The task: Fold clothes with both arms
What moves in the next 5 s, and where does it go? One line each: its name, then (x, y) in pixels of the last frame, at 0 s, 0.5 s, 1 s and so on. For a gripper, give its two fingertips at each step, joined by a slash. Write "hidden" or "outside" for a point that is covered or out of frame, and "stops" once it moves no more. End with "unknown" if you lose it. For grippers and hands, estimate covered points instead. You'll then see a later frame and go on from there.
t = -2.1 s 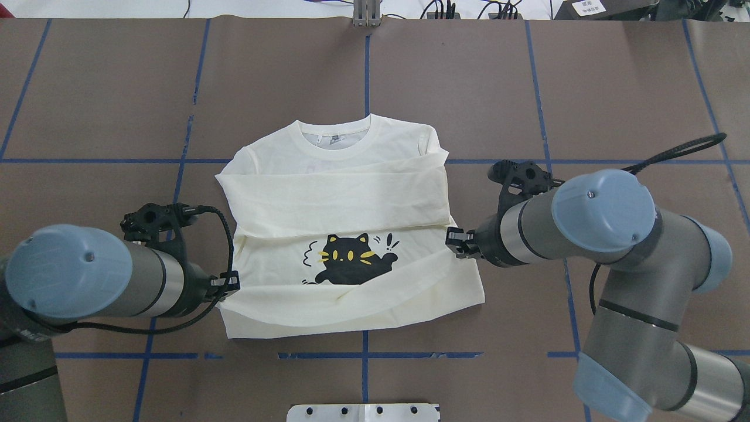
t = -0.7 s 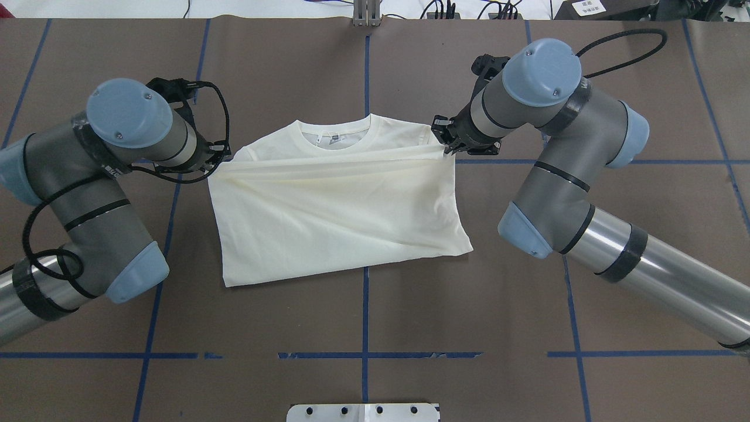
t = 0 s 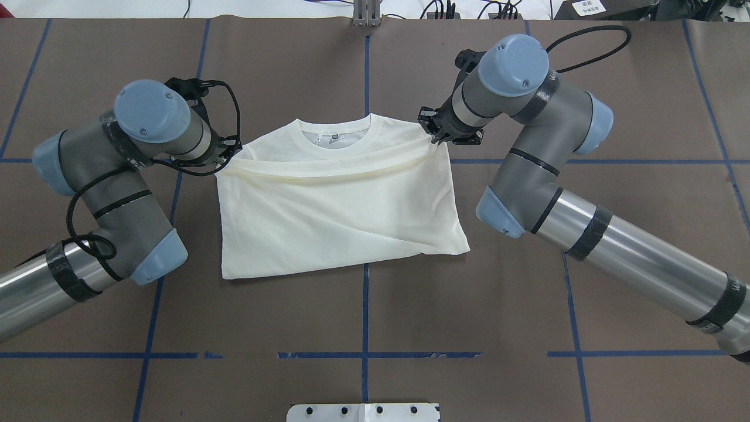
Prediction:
robot's left gripper: (219, 161)/(221, 160) (218, 162)/(220, 161) (217, 160)/(219, 160) (209, 150)/(210, 150) (211, 147)/(213, 147) (216, 147)/(219, 147) (208, 149)/(232, 143) (196, 145)/(242, 135) stops
robot's right gripper: (435, 140)/(436, 141) (430, 135)/(431, 135) (437, 116)/(438, 116) (442, 113)/(443, 114) (440, 115)/(441, 115) (434, 124)/(435, 124) (427, 123)/(442, 129) (428, 150)/(467, 164) (450, 218)/(490, 228) (441, 227)/(476, 234) (442, 217)/(467, 222)

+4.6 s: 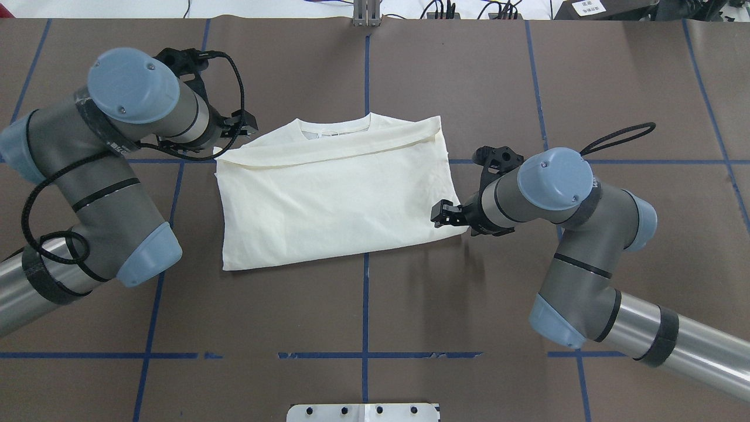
cream T-shirt with cat print: (341, 192) (341, 192) (341, 192) (341, 192) (390, 222) (443, 255) (463, 275) (465, 281) stops
robot's left gripper: (200, 147)/(246, 136) (200, 146)/(246, 135) (200, 146)/(246, 135) (200, 146)/(246, 135) (202, 147)/(248, 136) (213, 158)/(259, 146) (224, 168)/(269, 155) (256, 221)/(301, 208) (295, 311)/(337, 292) (306, 315)/(344, 298) (311, 312)/(345, 297)
robot's right gripper: (438, 224)/(472, 231) (443, 216)/(469, 222) (444, 218)/(471, 224) (455, 224)/(459, 224) (499, 241)/(500, 241) (565, 321)/(566, 321) (577, 378)/(580, 379) (544, 352)/(582, 356) (521, 284)/(566, 295) (518, 268)/(562, 280) (518, 263)/(563, 275)

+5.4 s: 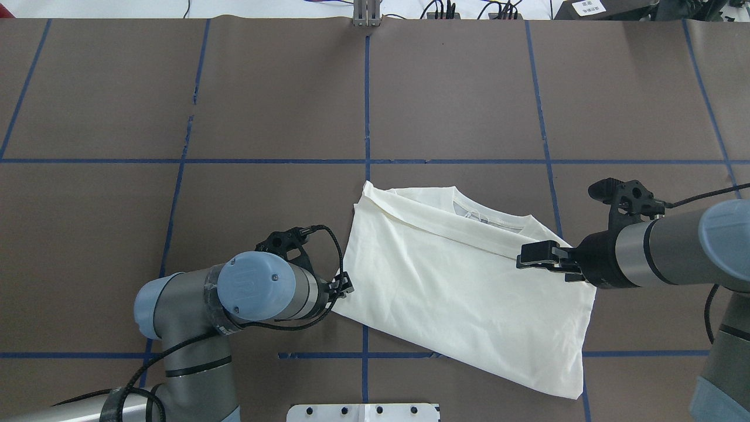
cream T-shirt with cat print: (465, 281) (465, 281) (465, 280) (425, 261) (403, 240) (382, 220) (364, 203) stops
robot's left gripper: (313, 304)/(343, 291) (324, 300)/(340, 293) (330, 287)/(331, 286) (295, 212)/(296, 211) (282, 138)/(283, 138) (307, 98)/(308, 98) (301, 96)/(315, 92) (276, 101)/(314, 92) (236, 124)/(279, 117) (221, 150)/(268, 143) (226, 162)/(272, 155)
robot's right gripper: (519, 262)/(563, 274) (519, 262)/(563, 274) (519, 262)/(564, 274) (520, 261)/(564, 273) (521, 259)/(565, 271) (520, 258)/(565, 270) (513, 256)/(557, 268) (482, 246)/(527, 257) (420, 253)/(467, 255) (392, 275)/(438, 267) (400, 291)/(444, 279)

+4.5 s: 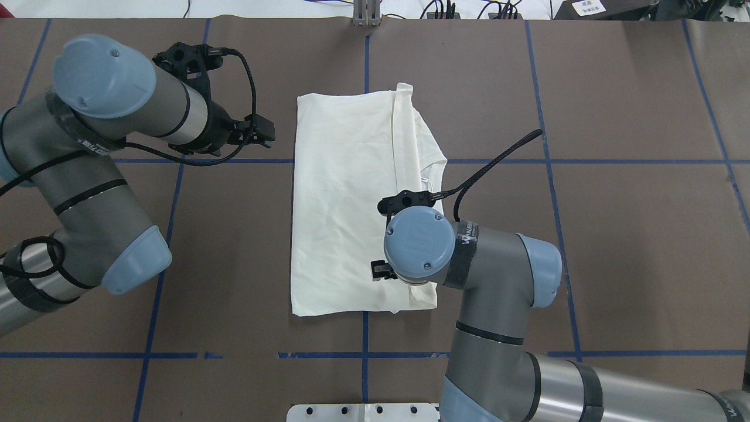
robot's left gripper: (221, 149)/(268, 142) (225, 162)/(272, 155) (228, 167)/(275, 160) (229, 169)/(276, 162) (233, 174)/(279, 168) (243, 184)/(289, 177) (247, 187)/(292, 180) (247, 188)/(292, 181) (260, 240)/(303, 222) (280, 302)/(319, 279) (284, 313)/(317, 293)
robot's right gripper: (393, 273)/(438, 266) (400, 291)/(443, 279) (406, 296)/(448, 283) (410, 294)/(452, 281) (418, 287)/(461, 274) (440, 280)/(482, 267) (459, 268)/(502, 254) (440, 231)/(485, 218) (420, 223)/(466, 214) stops

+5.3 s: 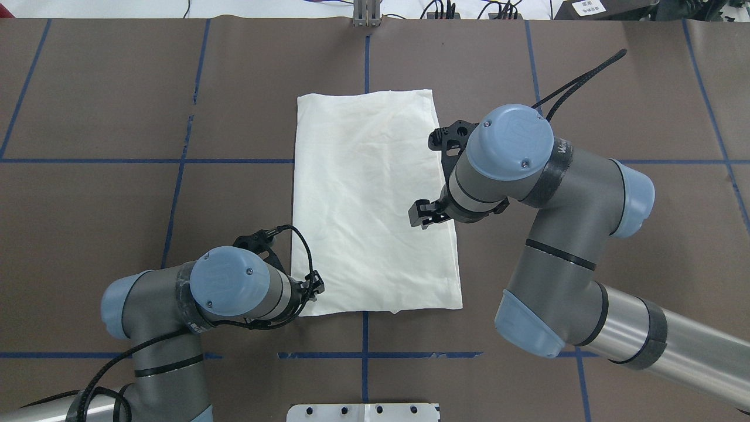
robot's left gripper: (285, 313)/(314, 295) (289, 312)/(311, 299) (294, 313)/(309, 304) (302, 310)/(303, 309) stops
robot's right gripper: (424, 224)/(471, 217) (426, 222)/(472, 215) (427, 220)/(473, 213) (427, 219)/(475, 213) (414, 238)/(462, 242) (396, 271)/(440, 288) (403, 284)/(445, 303) (411, 292)/(453, 310) (412, 294)/(452, 312) (417, 299)/(439, 308) (425, 295)/(427, 296)

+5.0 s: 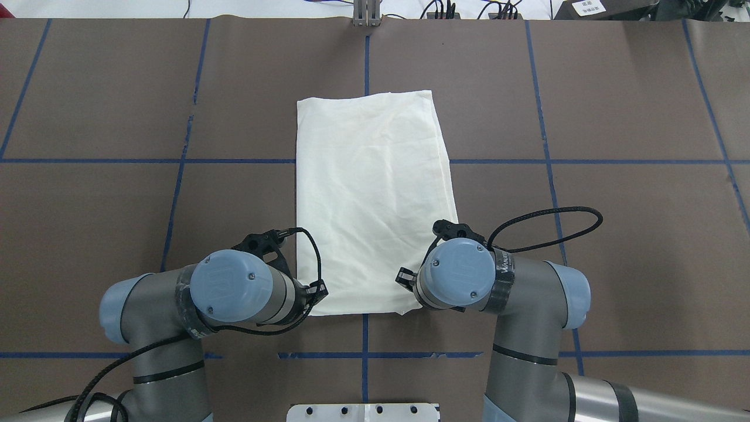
cream T-shirt with cat print: (373, 205) (372, 207) (368, 225) (368, 255) (368, 246) (369, 228) (370, 209) (368, 199) (368, 196) (360, 184) (356, 177)
robot's left gripper: (304, 306)/(306, 306) (304, 307)/(306, 306) (302, 327)/(304, 326) (301, 357)/(303, 356) (304, 322)/(306, 321) (296, 235)/(298, 234) (301, 188)/(303, 187) (302, 166)/(304, 165) (309, 156)/(311, 155) (306, 135)/(308, 134) (284, 121)/(292, 118)
robot's right gripper: (424, 294)/(427, 295) (418, 291)/(420, 292) (413, 314)/(416, 316) (415, 349)/(418, 350) (419, 304)/(422, 305) (417, 243)/(420, 244) (407, 198)/(410, 200) (404, 171)/(406, 173) (406, 167)/(409, 169) (405, 146)/(432, 160) (402, 130)/(441, 147)

